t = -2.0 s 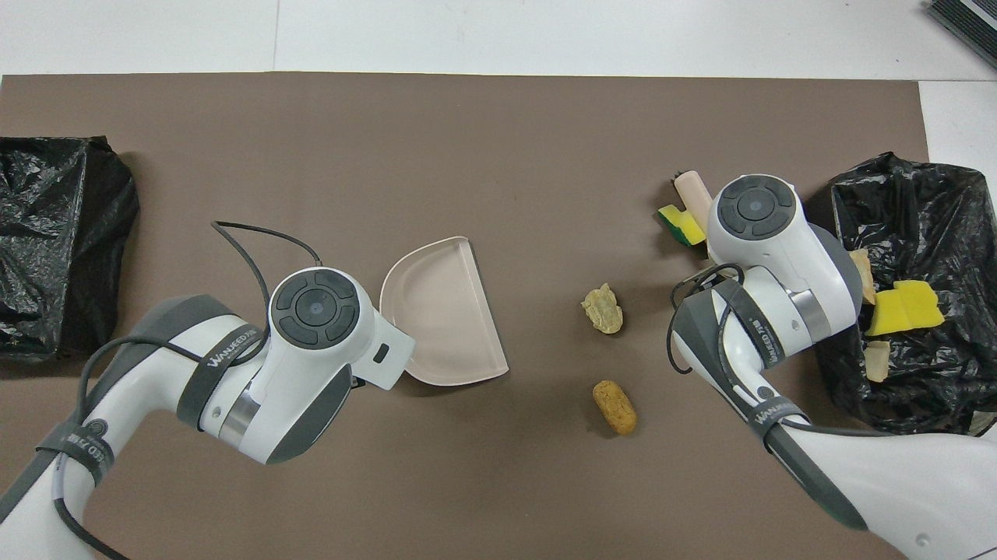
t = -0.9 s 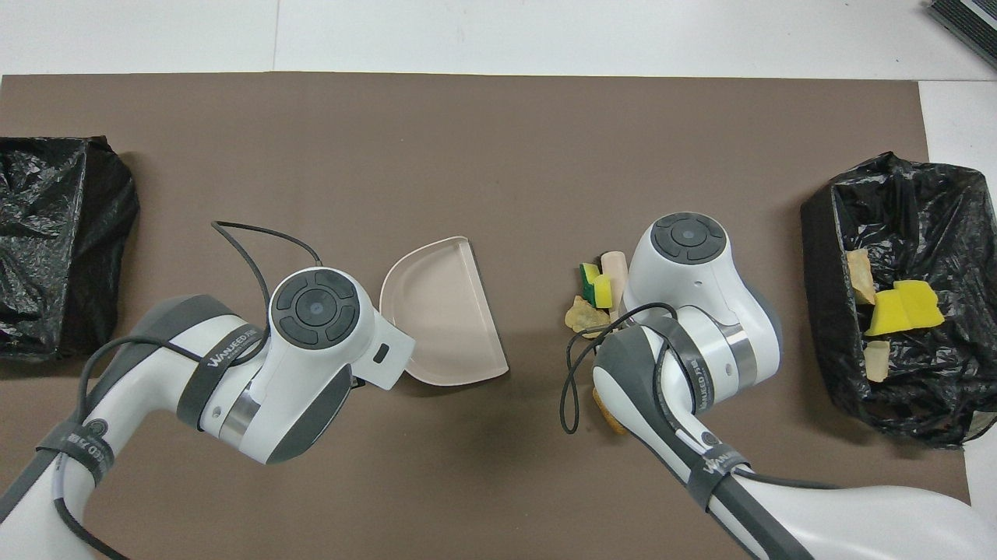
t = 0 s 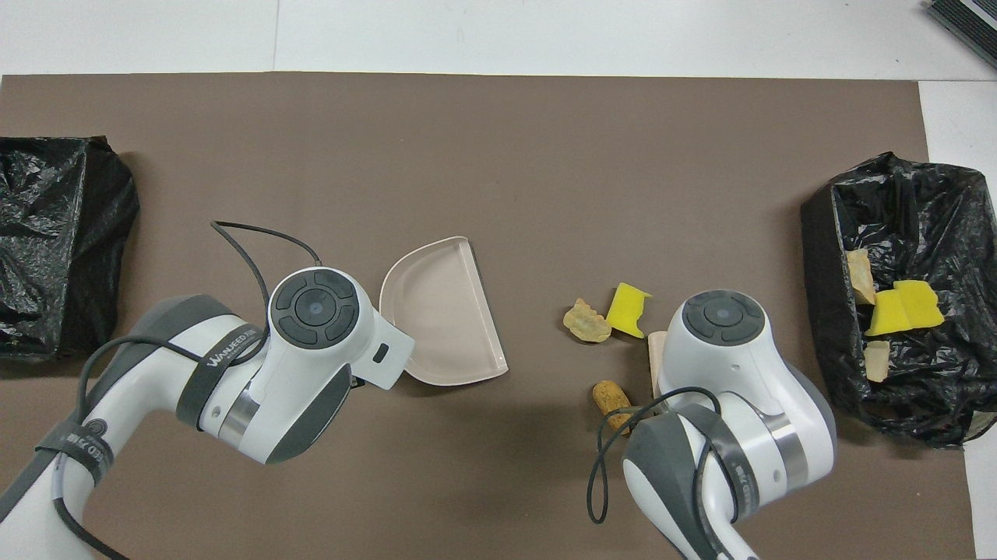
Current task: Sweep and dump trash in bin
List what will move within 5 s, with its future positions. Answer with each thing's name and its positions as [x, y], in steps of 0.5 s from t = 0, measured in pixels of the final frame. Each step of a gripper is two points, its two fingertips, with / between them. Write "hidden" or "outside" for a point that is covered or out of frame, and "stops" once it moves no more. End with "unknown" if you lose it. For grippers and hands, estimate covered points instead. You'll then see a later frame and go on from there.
beige dustpan: [427, 317] [425, 318] [424, 319] [419, 319] [419, 320] [420, 325] [426, 336] [428, 343] [426, 344] [422, 332] [416, 315]
beige hand brush: [667, 422] [630, 438] [593, 454] [552, 422] [627, 381] [706, 352] [684, 364] [597, 388] [508, 395] [494, 398] [509, 403]
yellow-green sponge piece: [628, 310] [633, 308] [638, 306] [639, 306] hidden [639, 306] [630, 311] [569, 329] [496, 320] [478, 294] [483, 265]
pale croissant piece: [586, 322] [590, 317] [593, 313] [594, 313] [594, 313] [594, 313] [589, 317] [543, 327] [478, 327] [452, 315] [443, 298]
brown oval nugget: [614, 406] [600, 398] [586, 389] [536, 352] [533, 350] [533, 350] [533, 350] [520, 358] [470, 363] [442, 357] [429, 347]
robot's left gripper: [349, 349]/[344, 330] [349, 349]/[344, 330] [348, 348]/[343, 329] [343, 347]/[339, 328] [342, 348]/[338, 329] [343, 355]/[338, 336] [349, 371]/[343, 352] [349, 380]/[344, 361] [347, 379]/[341, 360] [345, 367]/[339, 348] [344, 352]/[339, 334]
robot's right gripper: [682, 454]/[665, 455] [647, 500]/[630, 494] [590, 487]/[574, 481] [546, 444]/[530, 437] [638, 413]/[620, 412] [728, 374]/[712, 379] [706, 385]/[690, 390] [612, 415]/[596, 417] [503, 422]/[488, 421] [458, 430]/[442, 428] [506, 438]/[488, 437]

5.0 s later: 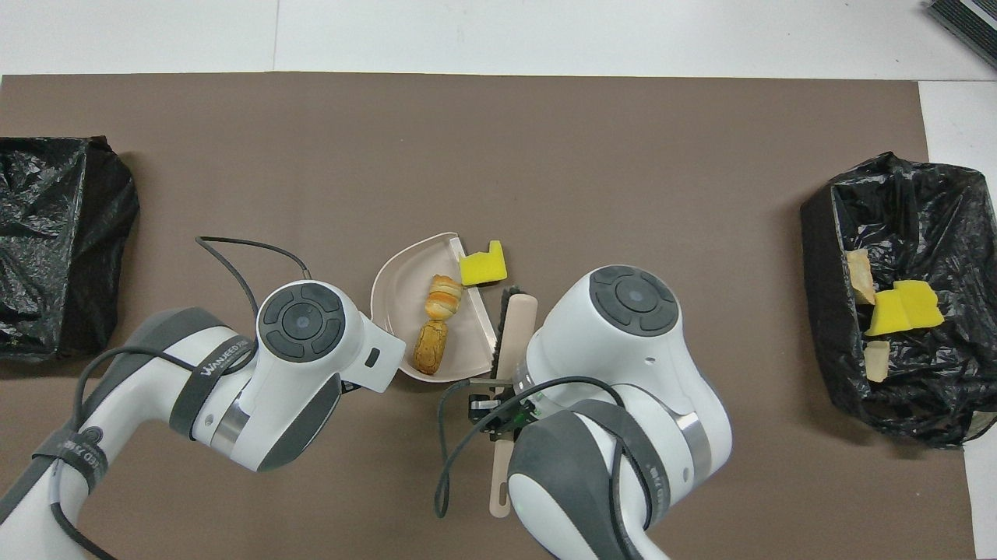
beige dustpan: [416, 314] [411, 317] [411, 320] [410, 325] [410, 325] [412, 330] [414, 336] [418, 331] [405, 328] [382, 325] [335, 324]
beige hand brush: [509, 403] [572, 349] [558, 327] [511, 321] [485, 346] [496, 360] [522, 368] [575, 362] [585, 376] [570, 402] [501, 456]
yellow-green sponge piece: [483, 264] [481, 264] [481, 265] [464, 270] [441, 279] [452, 289] [468, 296] [475, 291] [471, 291] [459, 294] [415, 291]
pale croissant piece: [442, 297] [436, 299] [436, 302] [431, 306] [423, 307] [425, 311] [430, 316] [435, 311] [426, 307] [409, 305] [363, 302]
brown oval nugget: [428, 347] [425, 350] [424, 353] [422, 358] [423, 358] [424, 362] [425, 367] [428, 361] [414, 359] [391, 358] [343, 360]
robot's left gripper: [344, 352]/[338, 334] [339, 355]/[333, 337] [336, 364]/[330, 346] [336, 365]/[330, 346] [336, 365]/[330, 346] [336, 361]/[333, 342] [337, 361]/[334, 342] [337, 358]/[334, 339] [333, 343]/[332, 323] [304, 339]/[304, 319] [253, 342]/[253, 321]
robot's right gripper: [510, 436]/[492, 435] [589, 371]/[573, 374] [568, 323]/[553, 326] [520, 345]/[505, 349] [495, 381]/[480, 387] [508, 399]/[492, 405] [535, 398]/[518, 403] [600, 378]/[583, 382] [614, 414]/[597, 419] [587, 429]/[570, 432] [519, 484]/[502, 486]

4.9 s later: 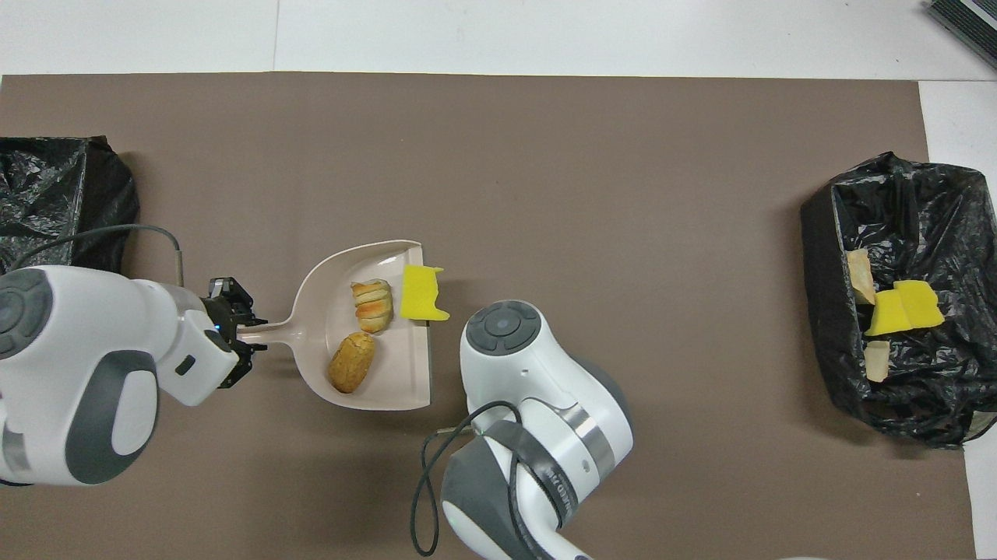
beige dustpan: [341, 325] [288, 316] [235, 301] [163, 293] [41, 282] hidden hidden hidden hidden [3, 210] [91, 209]
beige hand brush: [503, 453] [485, 486] stops
yellow-green sponge piece: [422, 292] [360, 277] [280, 258] [197, 248] [66, 237] hidden hidden [45, 238] [50, 236] [50, 236] hidden
pale croissant piece: [371, 303] [297, 291] [245, 280] [176, 272] [97, 263] hidden hidden [19, 233] [31, 230] hidden hidden
brown oval nugget: [351, 361] [286, 349] [242, 336] [174, 330] [92, 324] hidden hidden [34, 289] stops
robot's left gripper: [261, 342]/[261, 321] [208, 342]/[206, 321] [166, 340]/[162, 319] [88, 325]/[83, 301] outside outside outside outside outside outside [51, 223]/[45, 199]
robot's right gripper: [526, 479]/[509, 481] [494, 509]/[477, 511] [500, 514]/[475, 517] [516, 503]/[454, 509] [532, 437]/[465, 436] [634, 344]/[566, 344] [771, 282]/[702, 281] [908, 258]/[831, 257] [983, 253]/[899, 245] [991, 273]/[907, 265] [995, 295]/[910, 287]

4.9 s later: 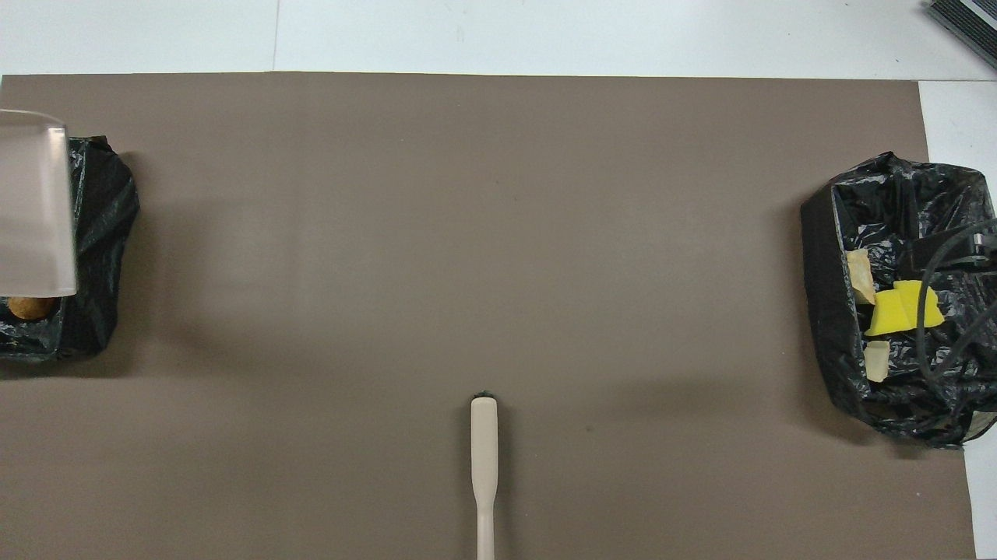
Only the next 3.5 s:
beige dustpan: [9, 205] [331, 221] [418, 222] [448, 227] [473, 242] [481, 249] stops
robot's left gripper: outside [262, 281]/[248, 265] [387, 297]/[367, 289] [458, 299]/[438, 297] [481, 302]/[451, 300] [390, 282]/[328, 286] [252, 309]/[186, 302] [142, 294]/[58, 279]
robot's right gripper: [995, 295]/[912, 286] [988, 295]/[904, 288] [985, 296]/[901, 289] [989, 292]/[904, 286] [983, 266]/[895, 264] [963, 259]/[874, 261] stops

